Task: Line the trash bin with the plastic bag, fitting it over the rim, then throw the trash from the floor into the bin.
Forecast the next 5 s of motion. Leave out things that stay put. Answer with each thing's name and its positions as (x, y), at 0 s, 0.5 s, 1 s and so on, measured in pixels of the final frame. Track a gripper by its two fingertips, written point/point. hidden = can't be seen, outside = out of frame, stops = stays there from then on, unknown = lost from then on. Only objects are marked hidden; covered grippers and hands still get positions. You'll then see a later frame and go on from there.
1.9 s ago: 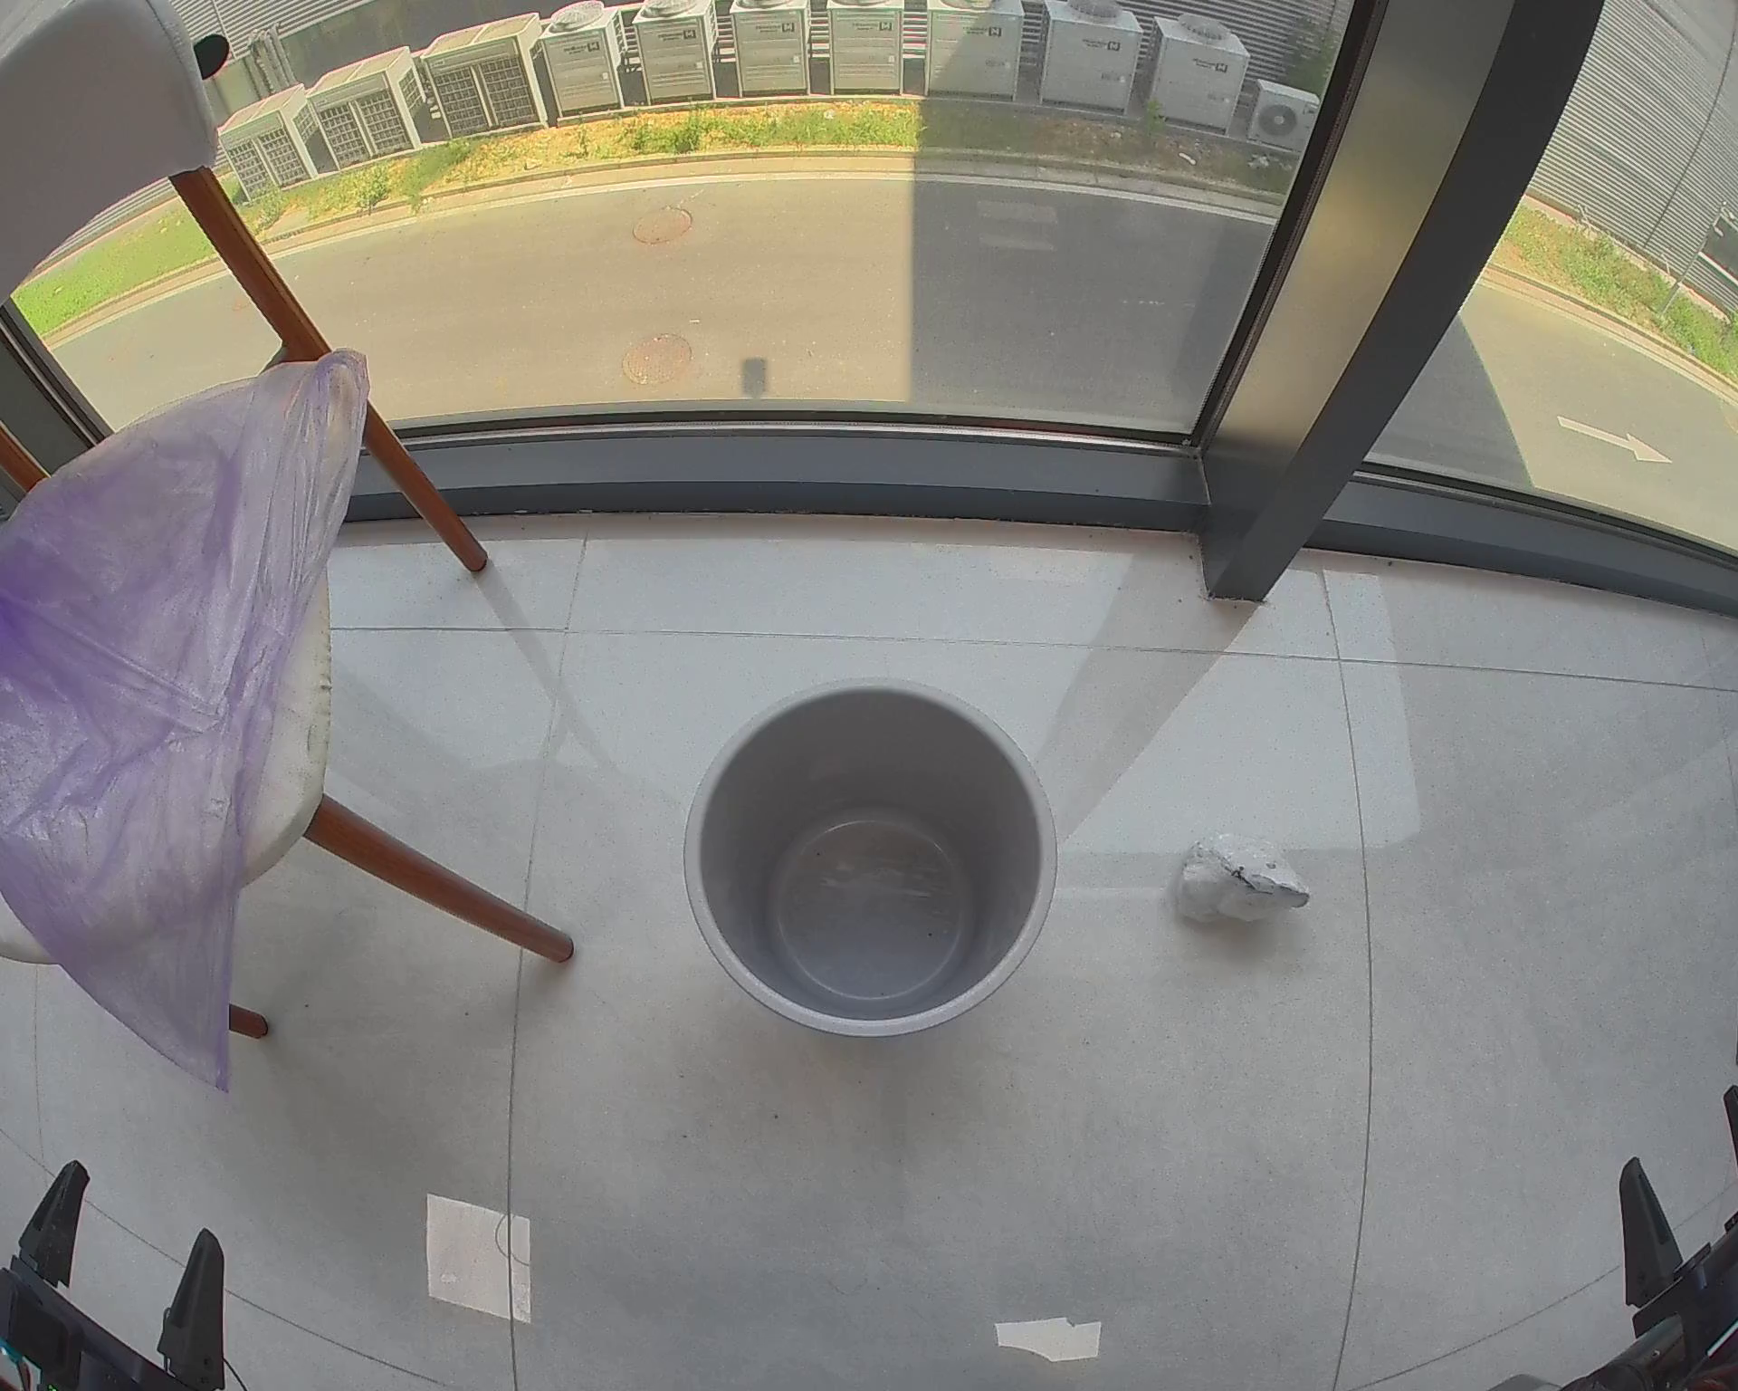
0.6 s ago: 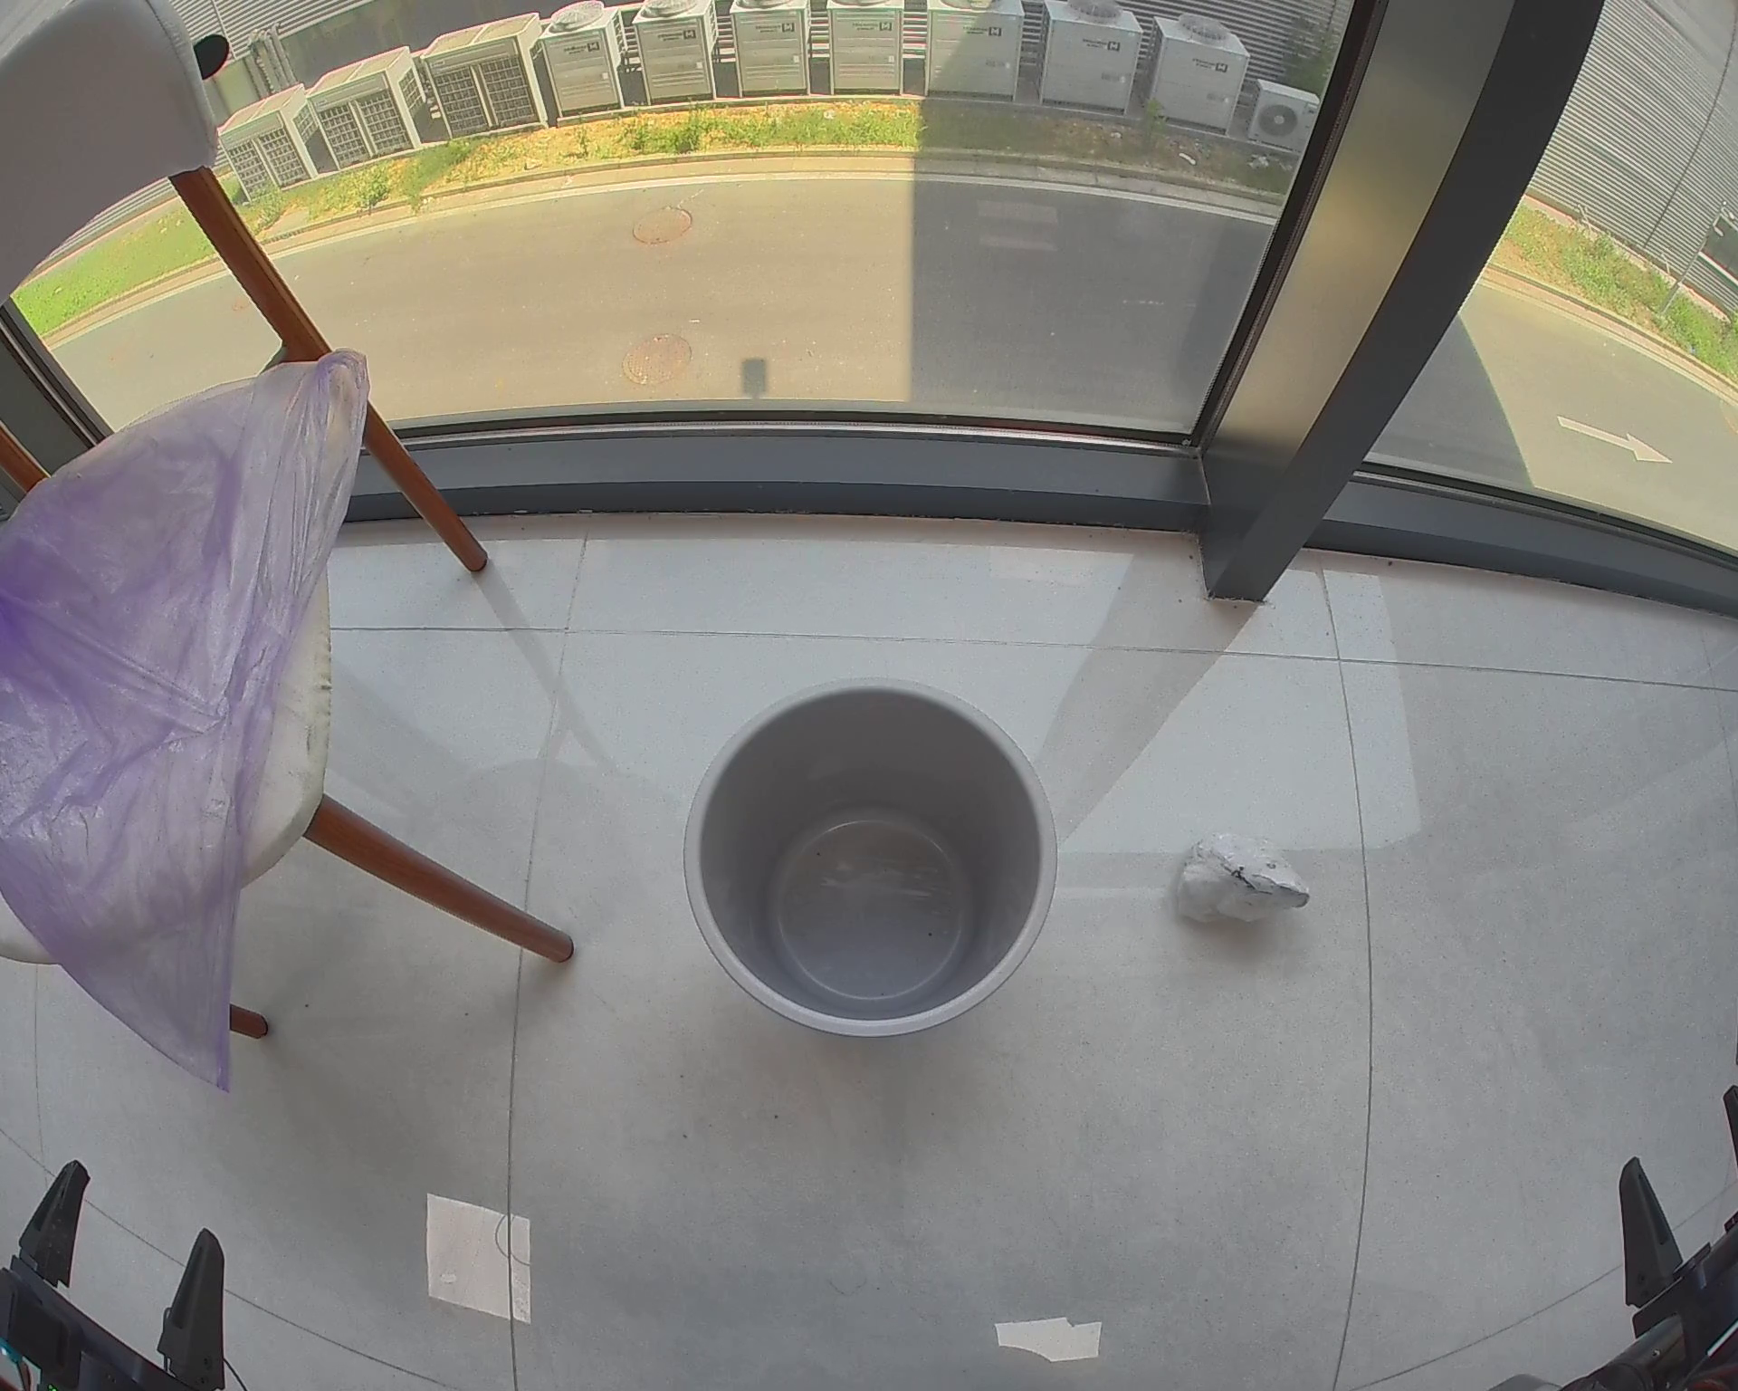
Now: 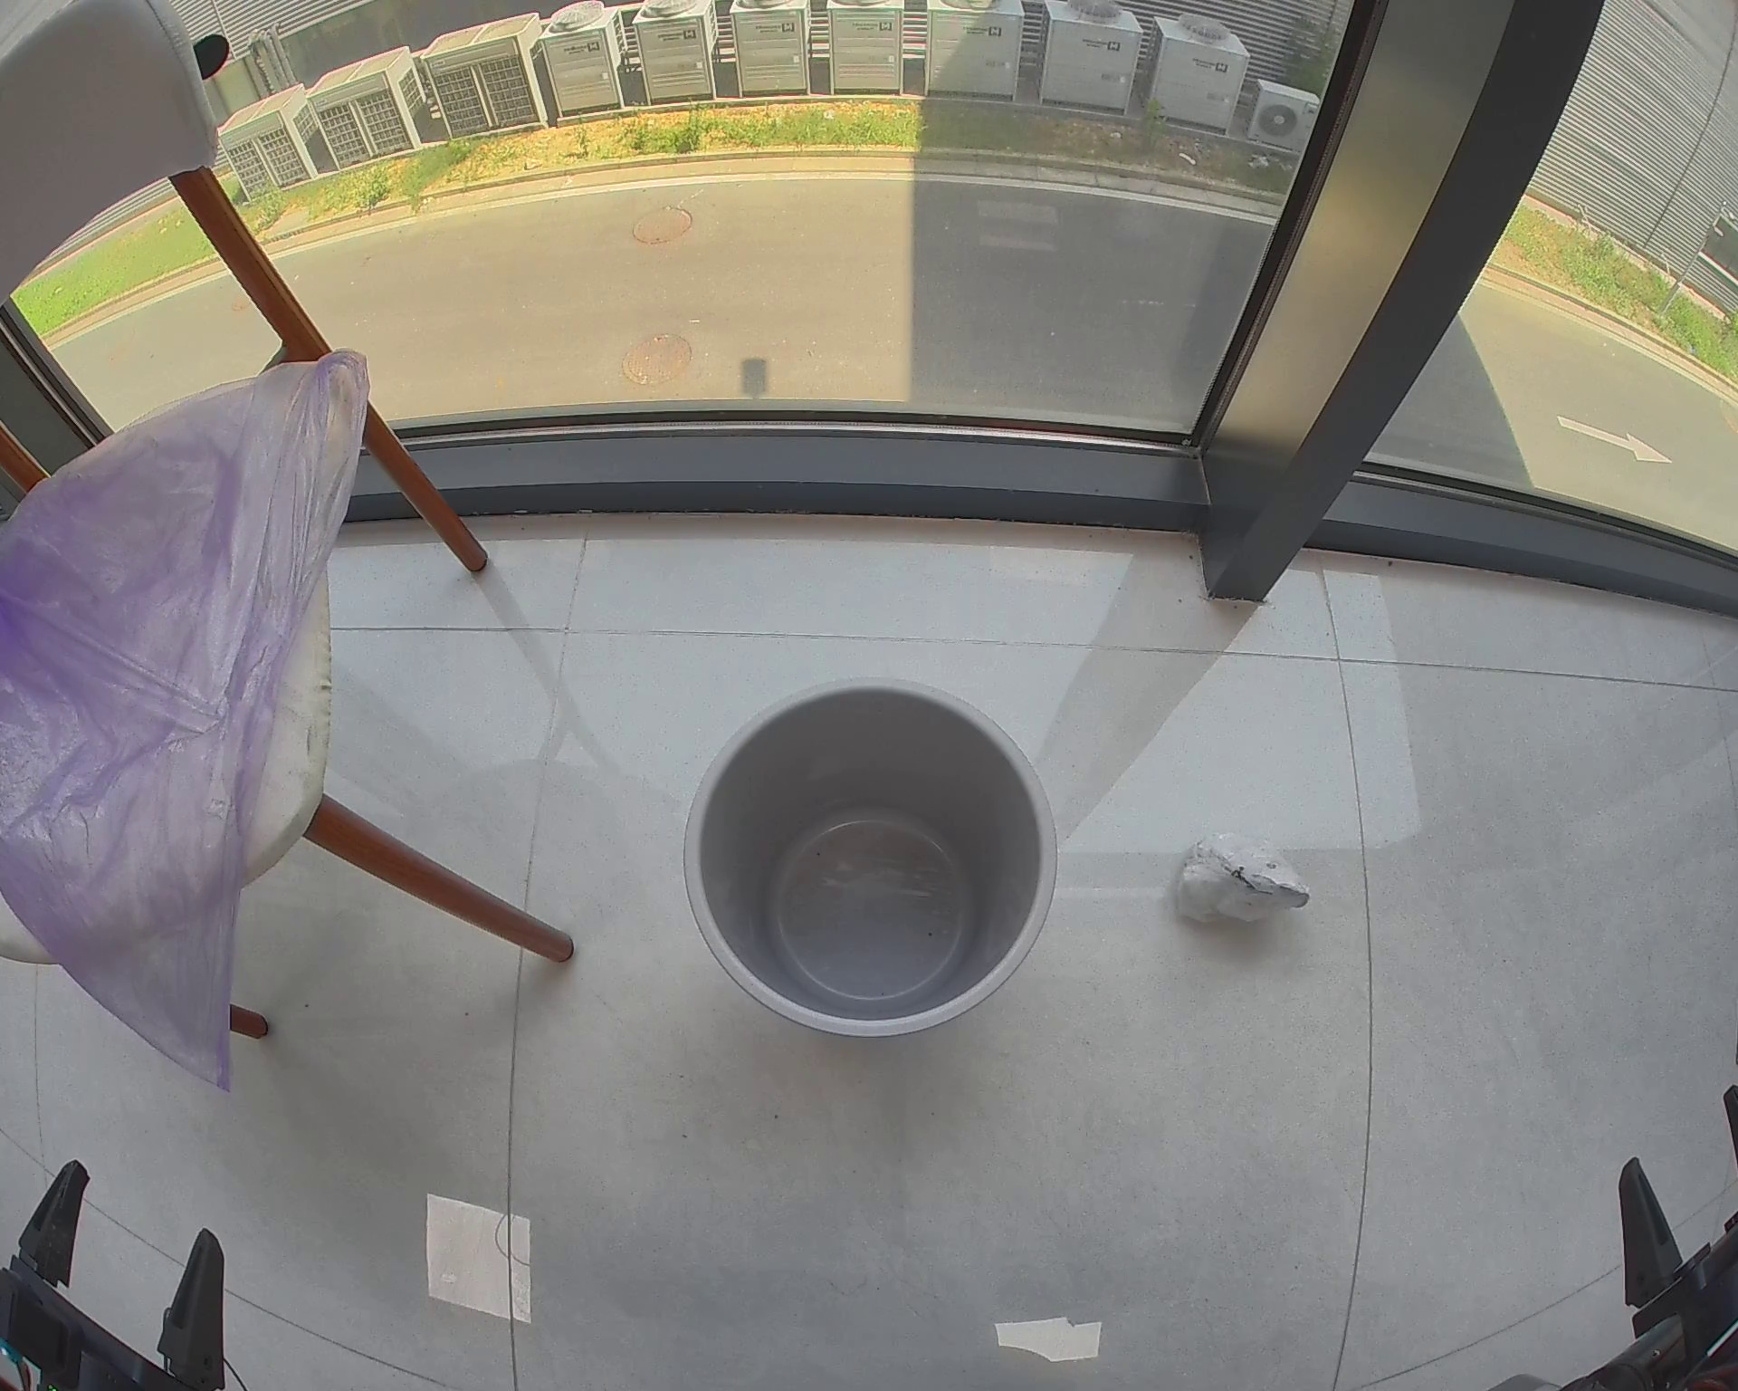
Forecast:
purple plastic bag: (141, 679) (141, 679) (141, 679) (141, 679) (141, 679) (141, 679) (141, 679) (141, 679) (141, 679) (147, 682) (179, 679)
robot's left gripper: (89, 1171)/(214, 1236) (89, 1171)/(215, 1237) (88, 1171)/(216, 1238) (82, 1164)/(210, 1233) (21, 1099)/(160, 1196) outside/(87, 1156) outside/(71, 888) (89, 568)/(206, 594) (185, 559)/(311, 597) (241, 593)/(367, 634) (301, 628)/(310, 631)

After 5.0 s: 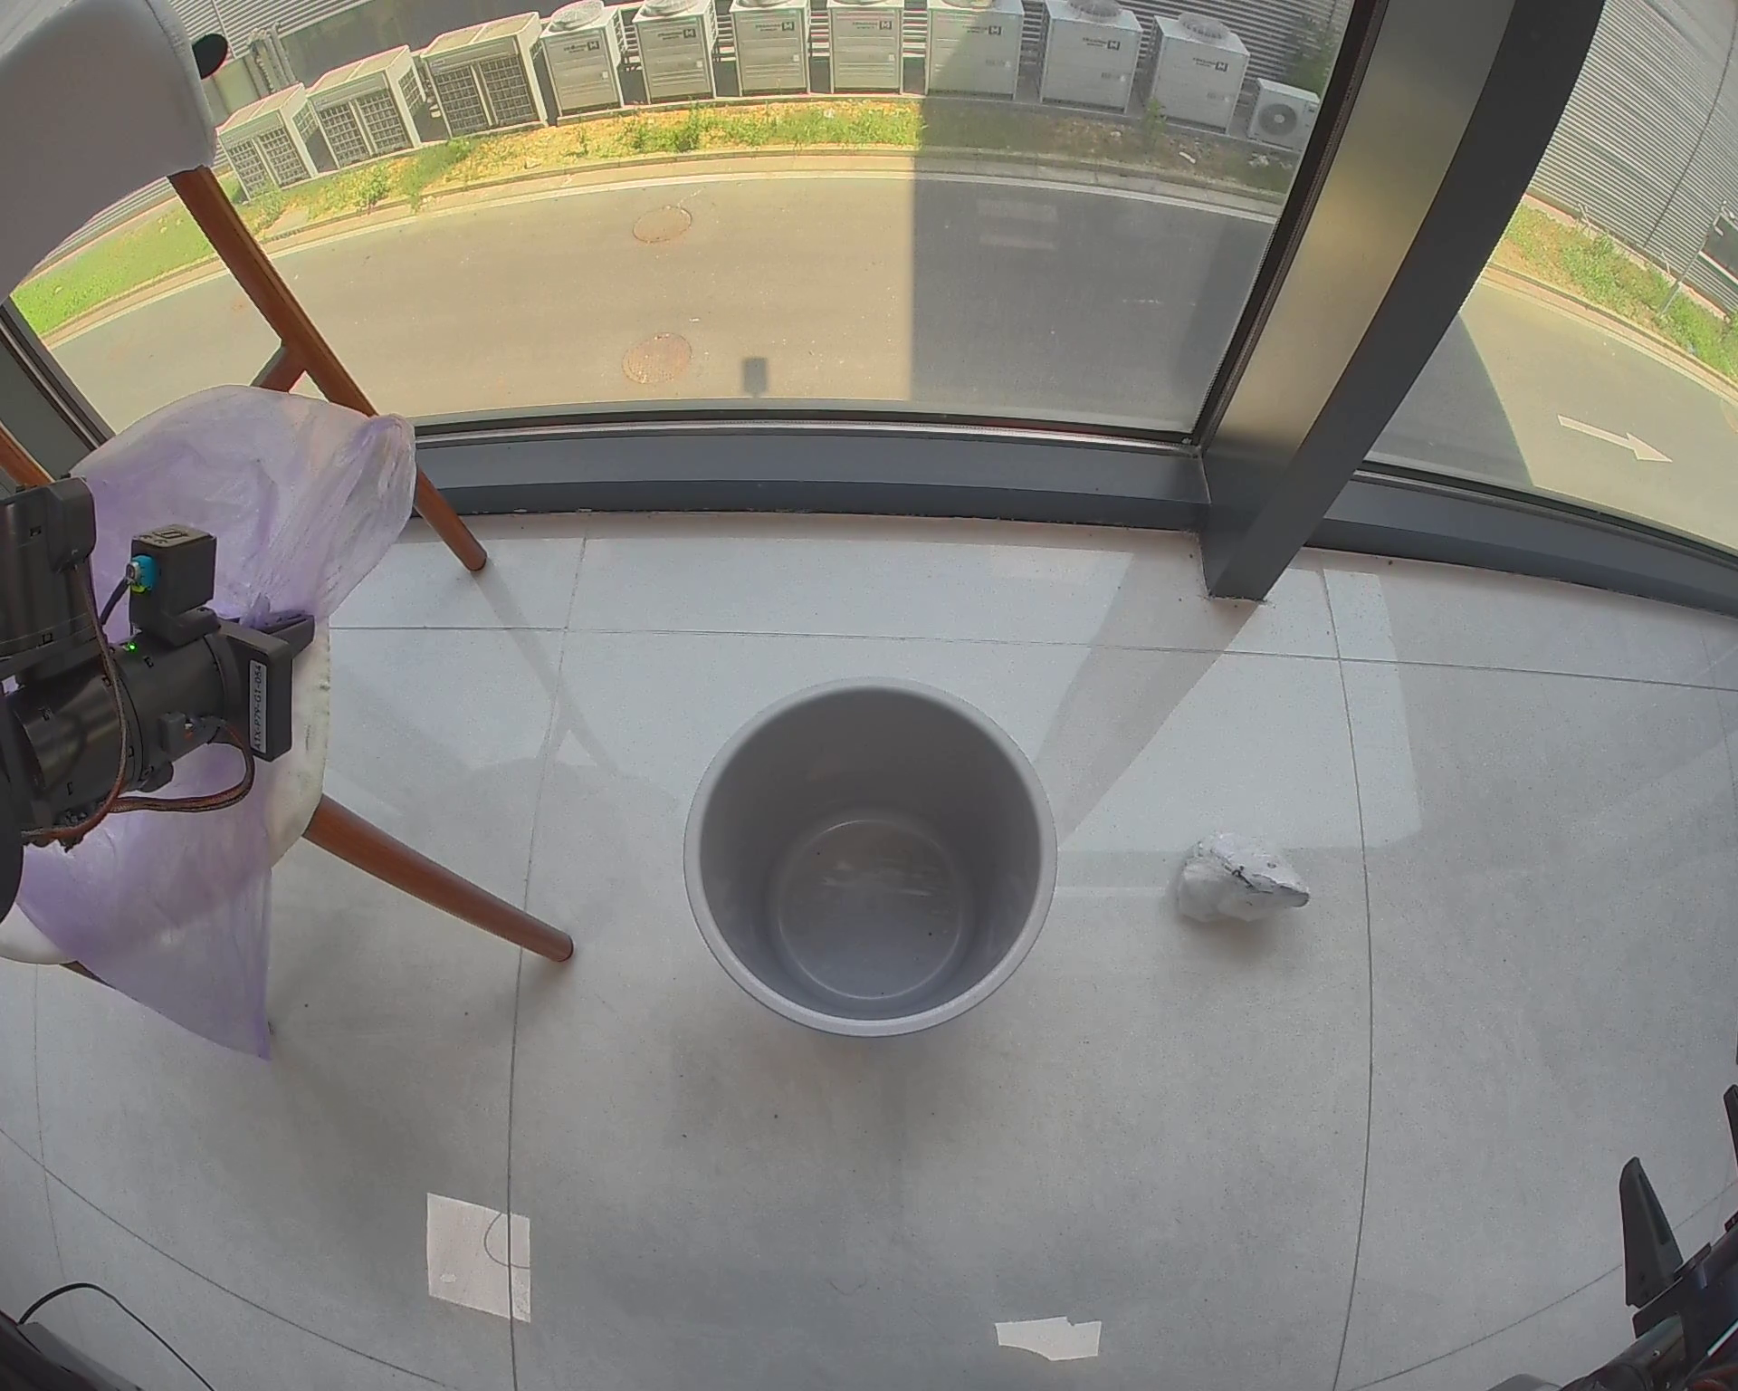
purple plastic bag: (179, 679) (156, 668) (179, 671) (348, 640) (599, 634) (795, 686) (839, 768) (846, 812) (851, 845) (855, 873) (850, 881)
robot's left gripper: (301, 628)/(310, 631) (207, 603)/(213, 604) (211, 586)/(216, 586) (338, 554)/(339, 558) (656, 617)/(655, 625) (793, 679)/(794, 687) (797, 731)/(799, 738) (811, 633)/(816, 637) (777, 569)/(787, 571) (815, 694)/(825, 699) (769, 801)/(779, 808)
robot's right gripper: (1636, 1161)/(1730, 1097) (1637, 1160)/(1730, 1097) (1637, 1160)/(1730, 1097) (1638, 1159)/(1730, 1098) (1639, 1157)/(1731, 1098) (1639, 1158)/(1731, 1098) (1639, 1158)/(1731, 1097) (1640, 1157)/(1731, 1097) (1637, 1160)/(1730, 1097) (1655, 1149)/outside (1605, 1110)/(1649, 1027)

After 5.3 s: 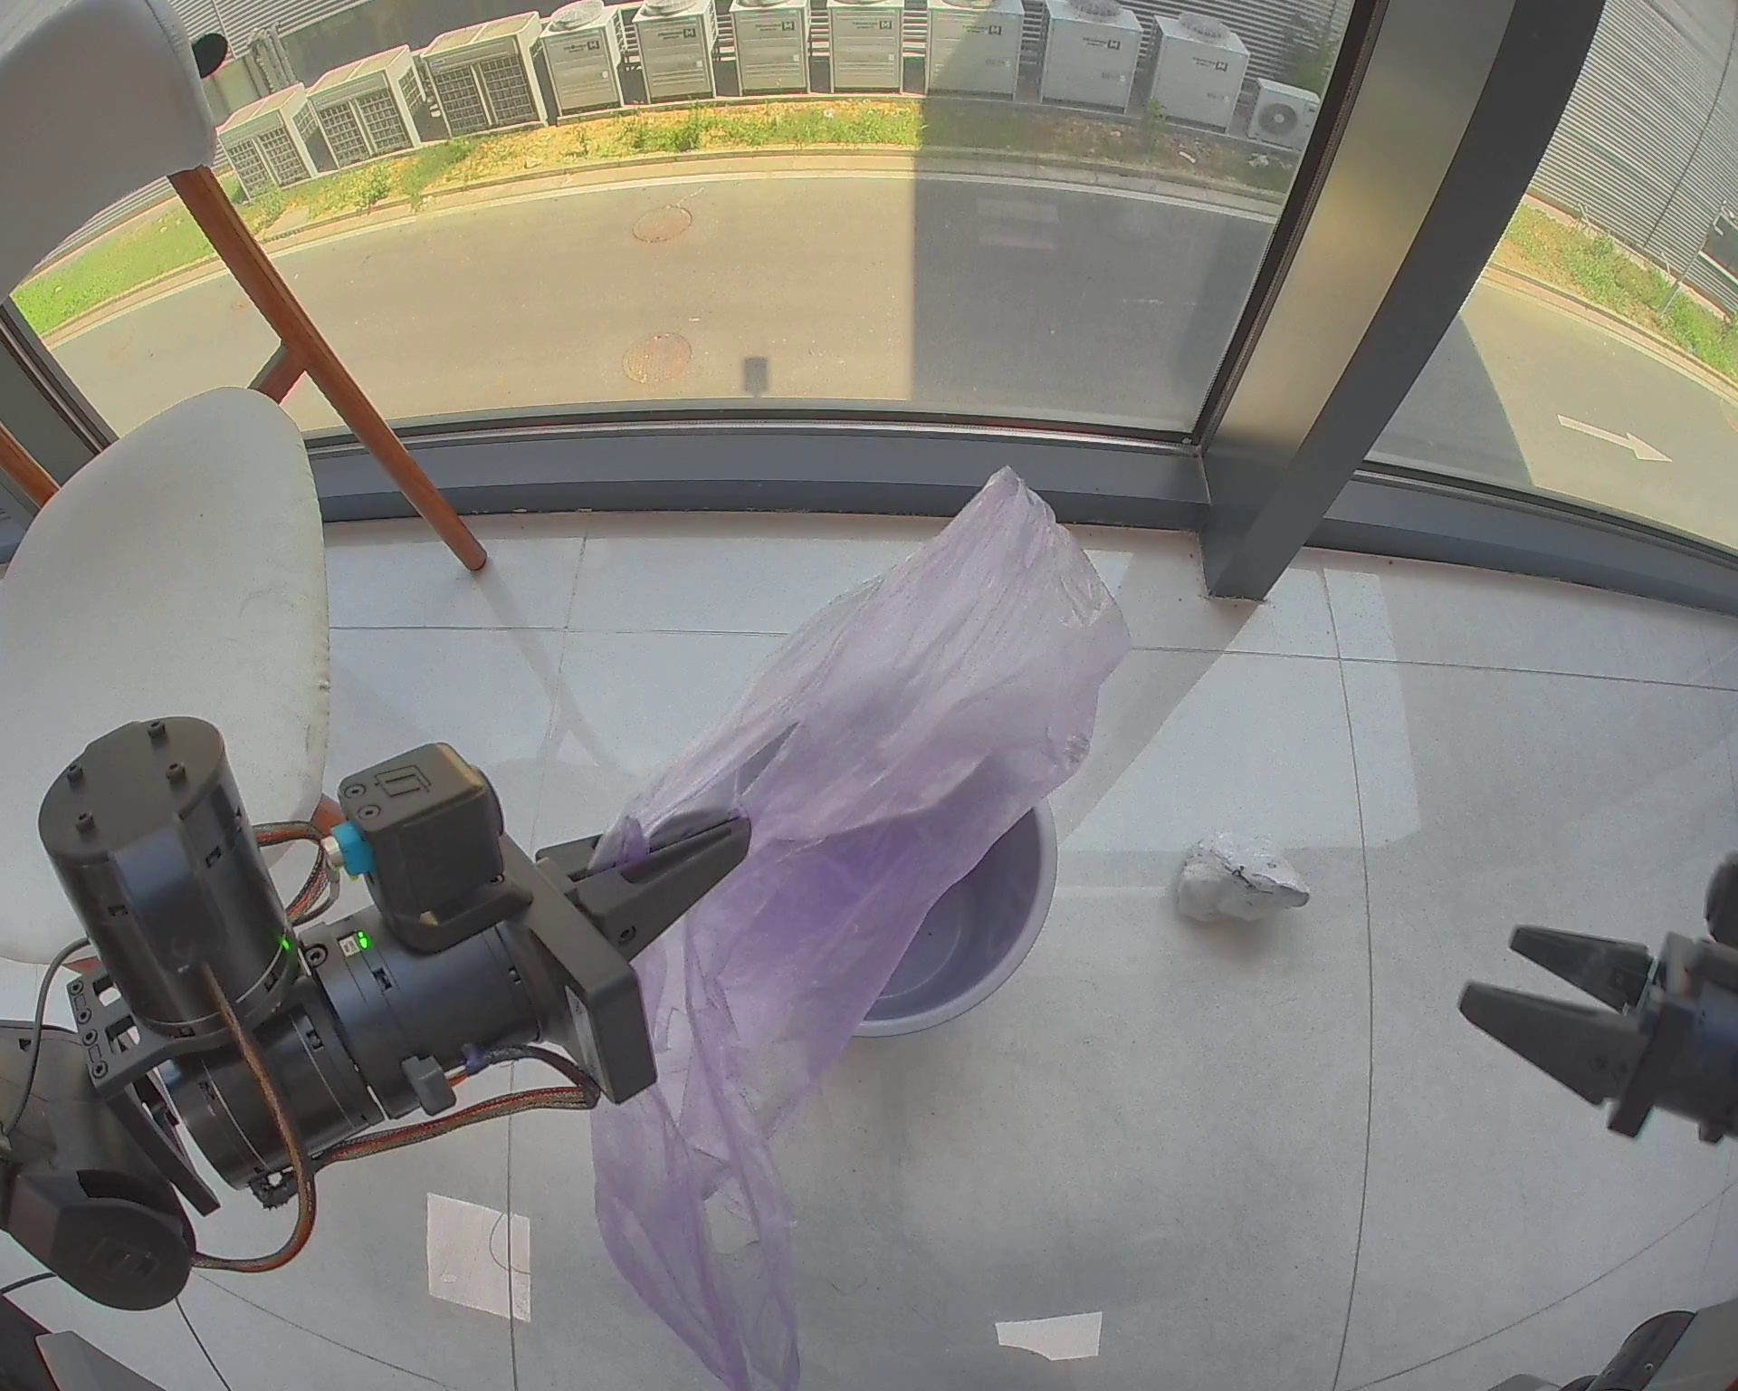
purple plastic bag: (836, 869) (812, 864) (796, 872) (787, 856) (820, 857) (853, 859) (850, 840) (848, 822) (856, 815) (871, 815) (885, 815)
robot's left gripper: (735, 827)/(745, 834) (686, 831)/(695, 839) (647, 865)/(657, 873) (684, 782)/(694, 789) (760, 704)/(770, 708) (807, 671)/(816, 676) (827, 612)/(837, 614) (860, 598)/(871, 599) (861, 604)/(871, 605) (894, 615)/(904, 617) (909, 573)/(919, 574)
robot's right gripper: (1482, 1007)/(1530, 951) (1261, 715)/(1267, 715) (1041, 717)/(1046, 718) (928, 842)/(933, 842) (1042, 890)/(1048, 890) (1024, 1066)/(1030, 1063) (830, 1250)/(835, 1246) (608, 1185)/(614, 1182) (684, 1000)/(690, 1000) (849, 820)/(854, 821) (808, 1225)/(815, 1223)

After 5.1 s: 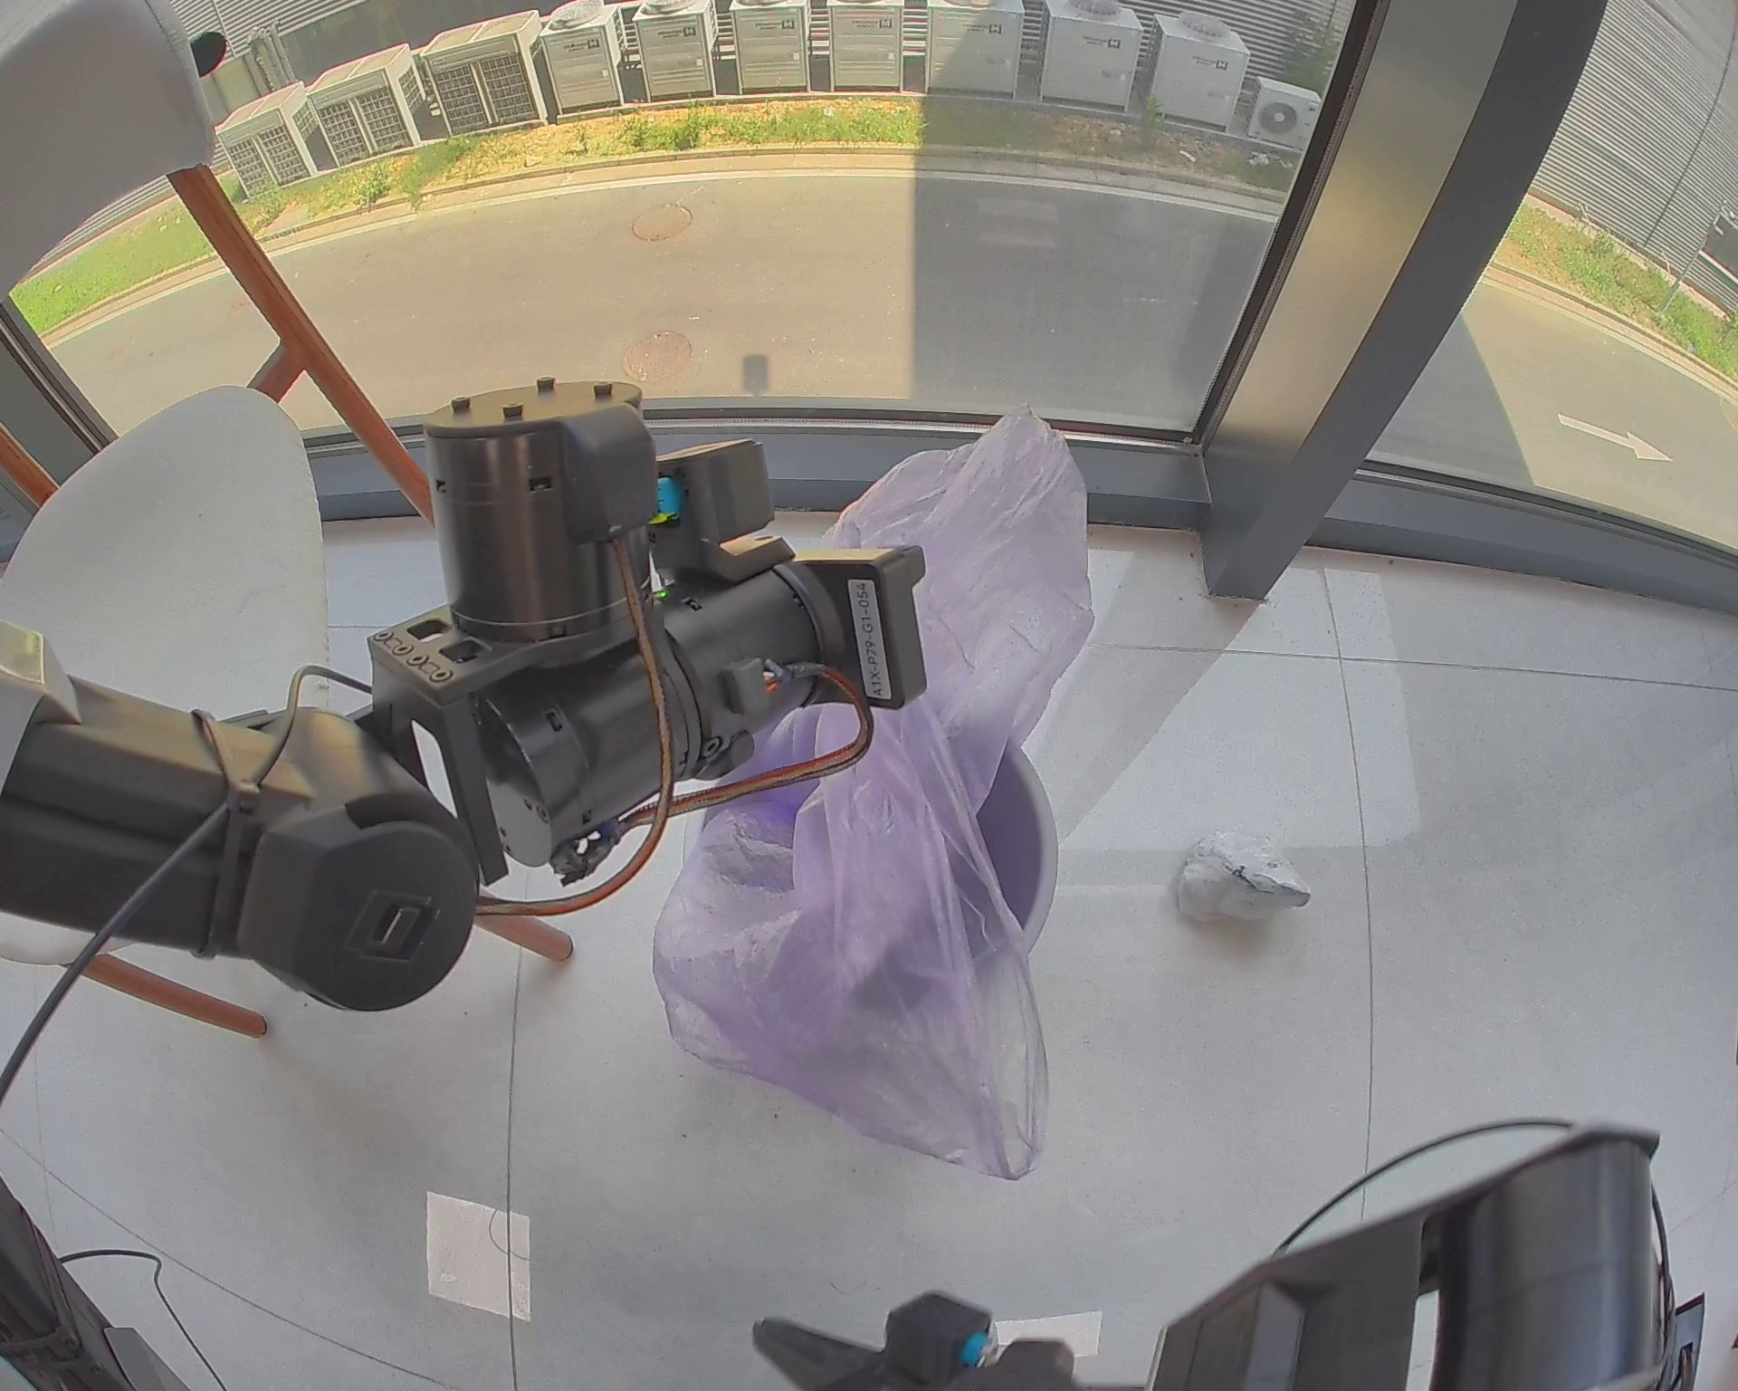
purple plastic bag: (888, 815) (907, 811) (920, 808) (943, 778) (956, 771) (948, 812) (930, 825) (915, 831) (906, 873) (878, 907) (860, 905)
robot's left gripper: (906, 566)/(916, 566) (918, 559)/(929, 558) (939, 569)/(949, 568) (952, 568)/(962, 568) (960, 598)/(970, 598) (928, 647)/(938, 648) (881, 679)/(890, 681) (869, 692)/(877, 696) (872, 781)/(879, 787) (786, 916)/(790, 927) (780, 859)/(785, 869)
robot's right gripper: (769, 1308)/(776, 1306) (606, 1323)/(613, 1320) (554, 1075)/(561, 1072) (736, 845)/(742, 844) (821, 772)/(827, 772) (522, 1096)/(529, 1092) outside (982, 785)/(988, 782) (1162, 634)/(1168, 636) (1068, 625)/(1224, 671) (888, 802)/(1088, 800)

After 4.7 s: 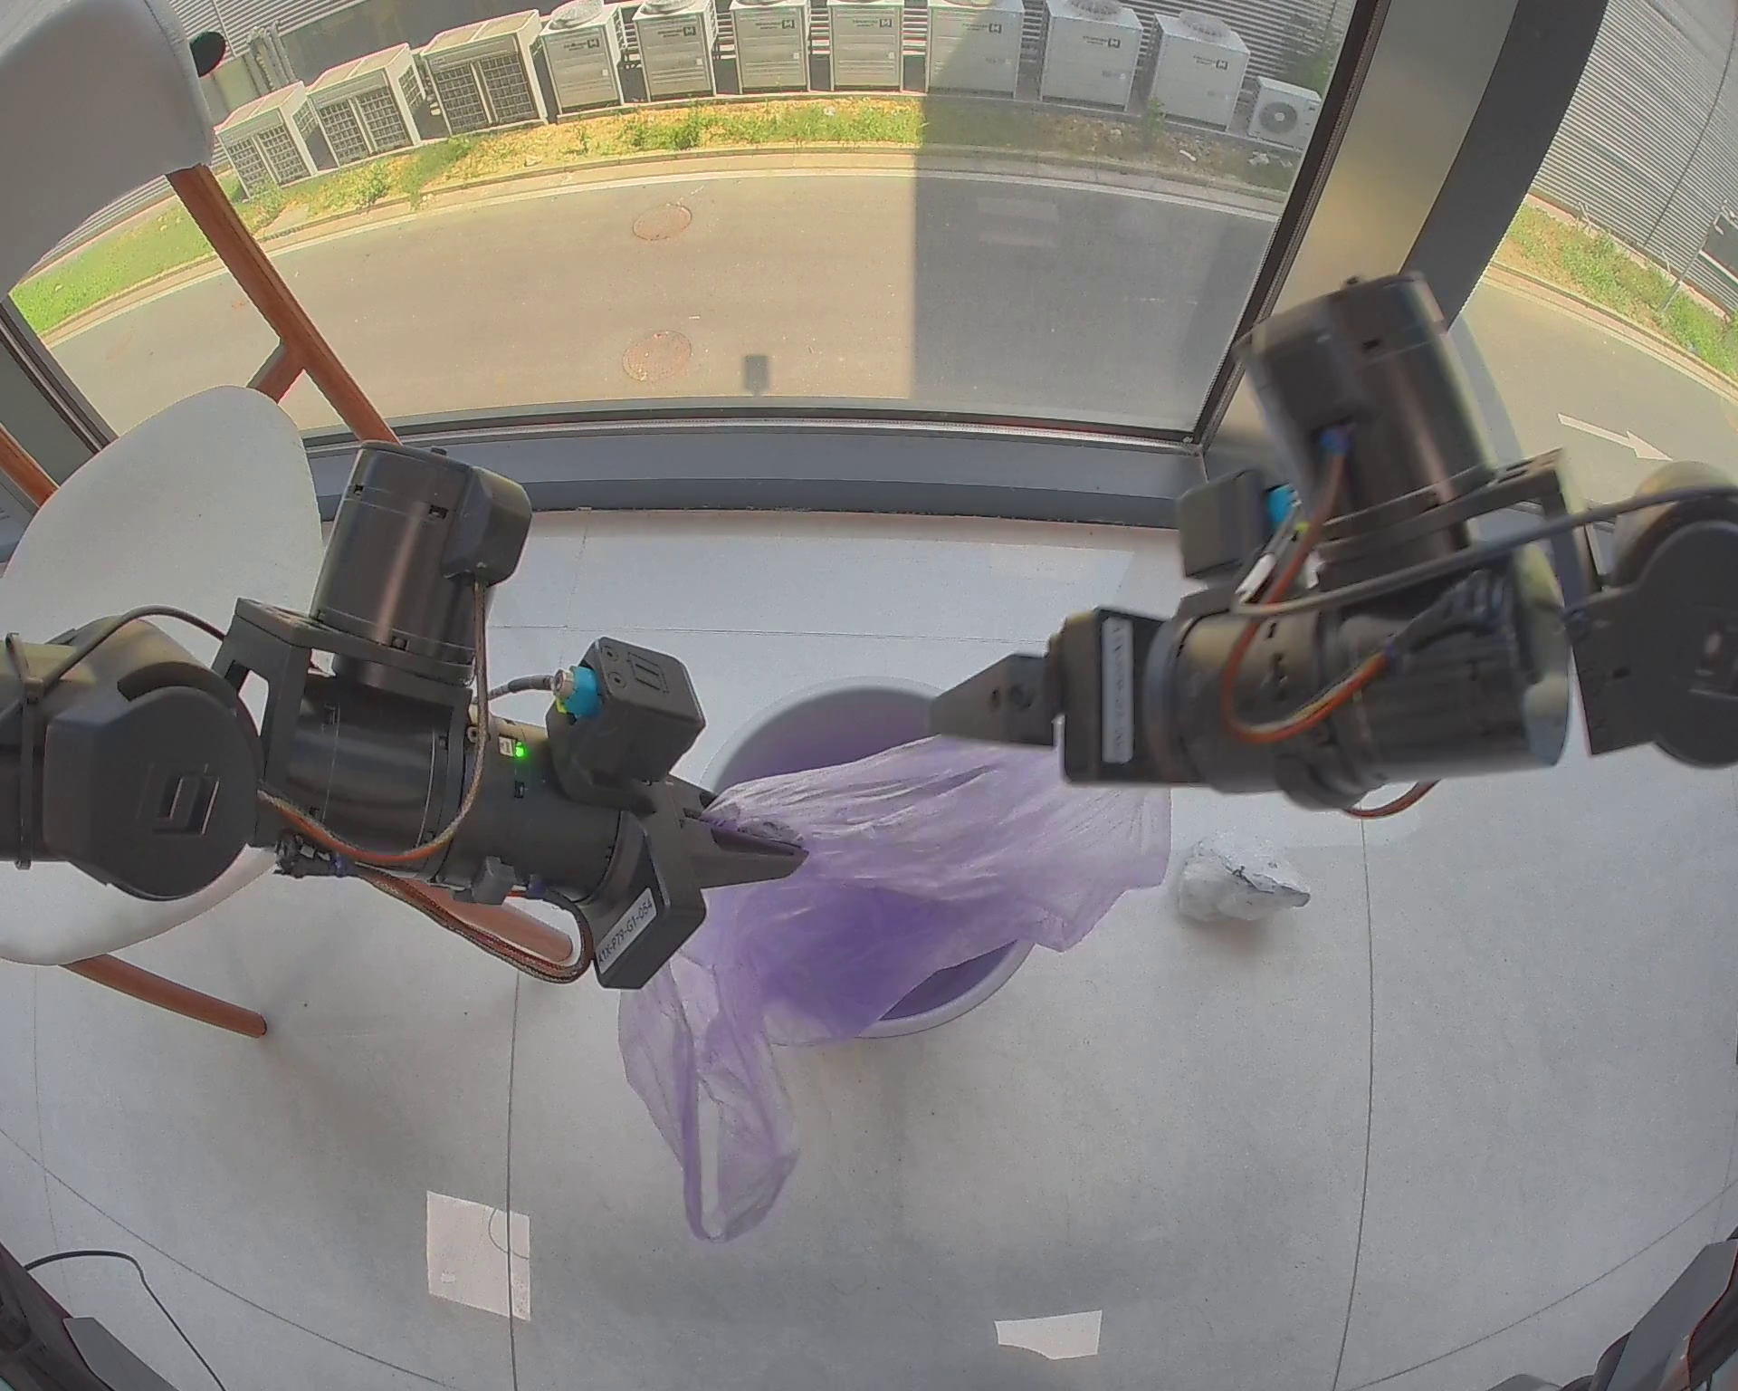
robot's left gripper: (794, 853)/(799, 863) (779, 859)/(784, 869) (789, 808)/(796, 816) (794, 802)/(801, 810) (797, 805)/(804, 812) (797, 816)/(804, 823) (805, 821)/(812, 829) (820, 822)/(827, 829) stops
robot's right gripper: (949, 704)/(1137, 724) (909, 739)/(1111, 748) (1037, 661)/(1228, 770) (900, 827)/(1091, 927) (907, 903)/(1099, 982) (1110, 1108)/(1346, 1135) (1069, 905)/(1267, 976) (1089, 555)/(1247, 686) (1056, 664)/(1217, 767) (1037, 760)/(1197, 842) (1093, 867)/(1102, 871)

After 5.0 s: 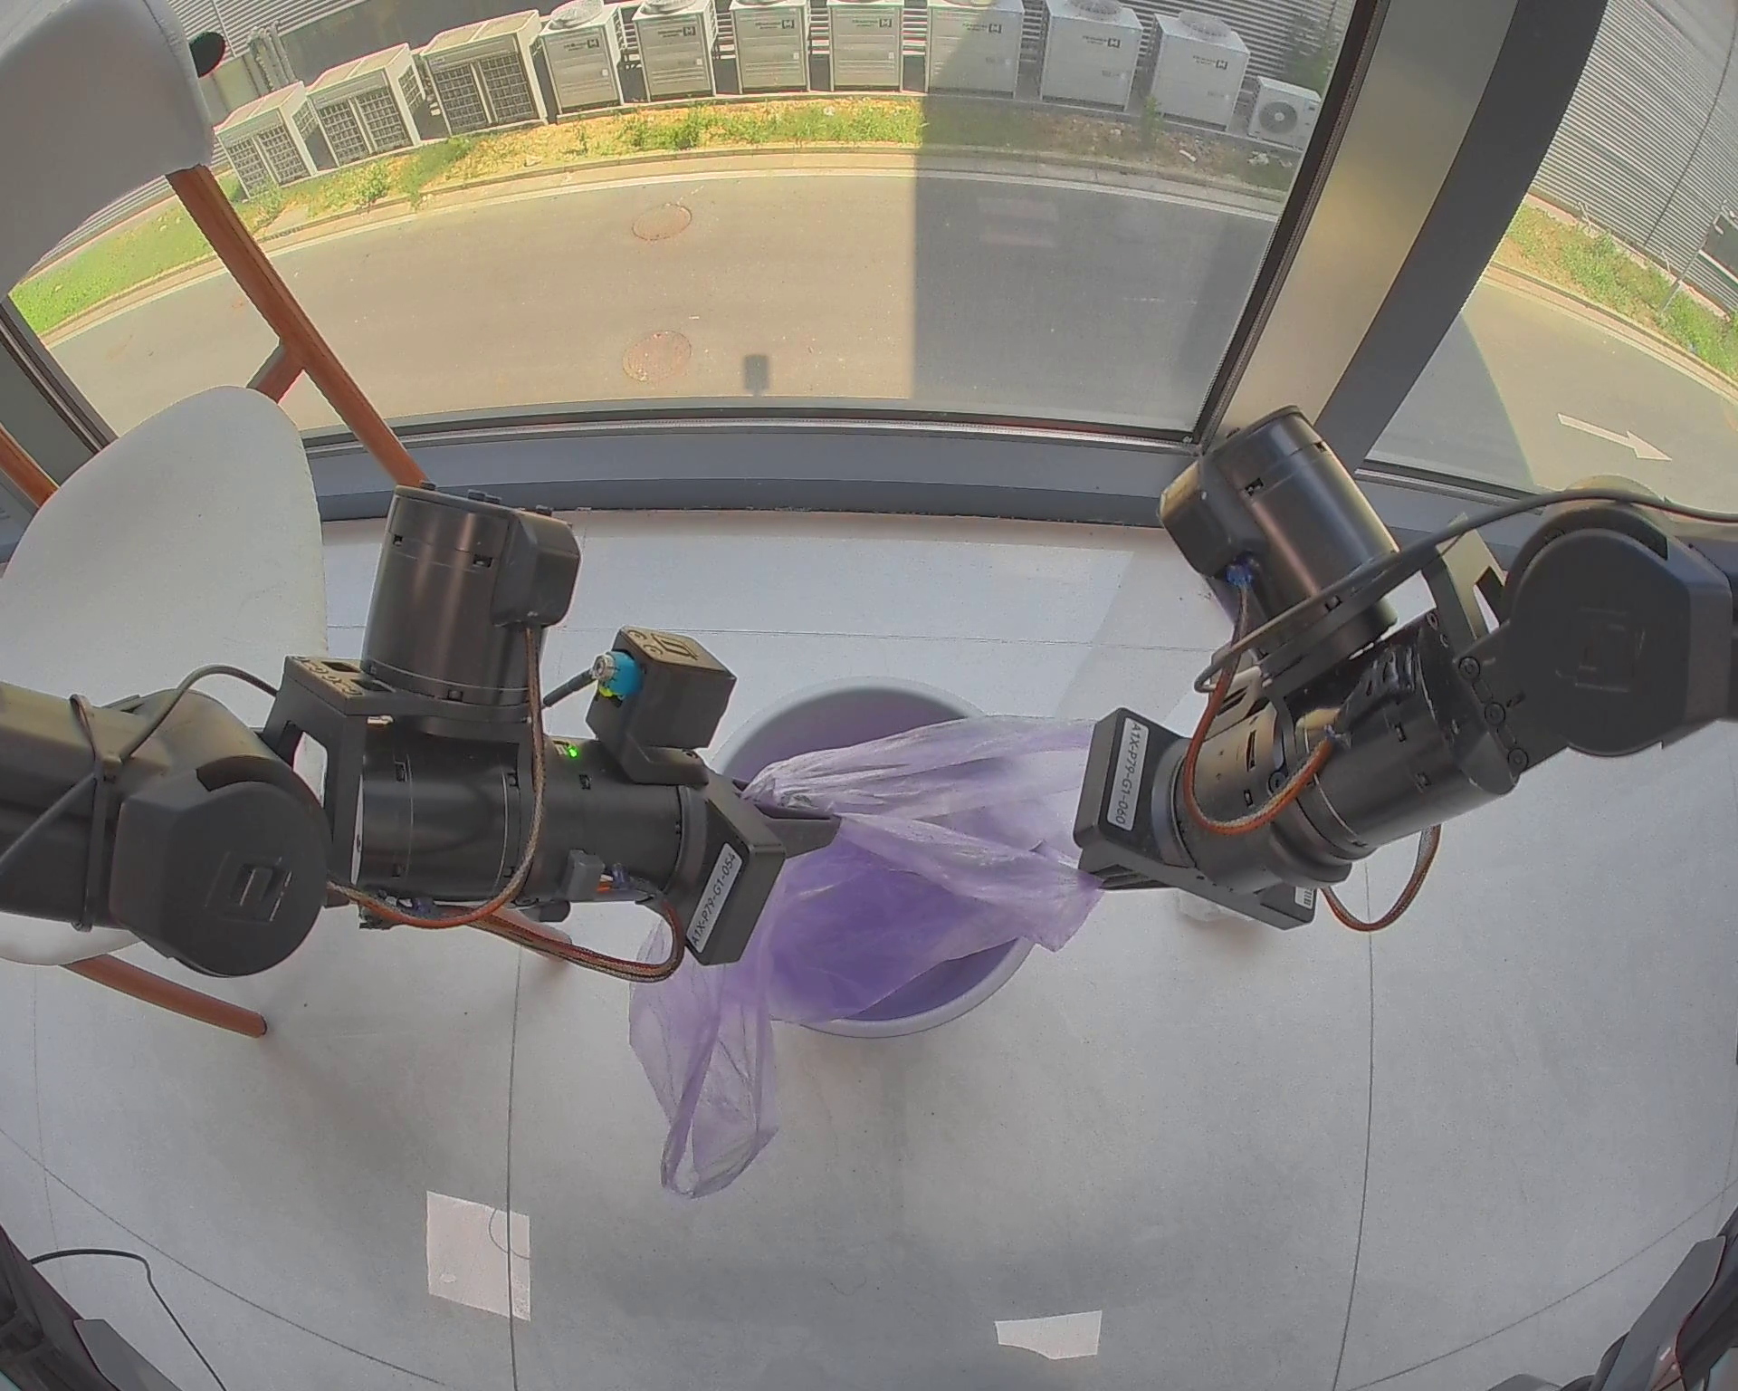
purple plastic bag: (853, 896) (859, 878) (866, 859) (872, 856) (869, 834) (871, 798) (872, 776) (874, 773) (871, 783) stops
robot's left gripper: (826, 823)/(834, 829) (759, 767)/(885, 837) (639, 798)/(789, 863) (620, 818)/(761, 877) (706, 820)/(713, 823) (703, 741)/(710, 743) (718, 680)/(725, 680) (694, 683)/(700, 682) (725, 717)/(731, 716) (744, 723)/(751, 723) (760, 725)/(767, 725)
robot's right gripper: (1093, 867)/(1102, 871) (1103, 799)/(1112, 801) (1123, 813)/(1131, 815) (1161, 803)/(1170, 806) (1172, 752)/(1180, 754) (1174, 821)/(1181, 820) (1137, 700)/(1142, 701) (1117, 643)/(1125, 645) (1017, 612)/(1109, 711) (867, 612)/(976, 735) (795, 584)/(897, 696)

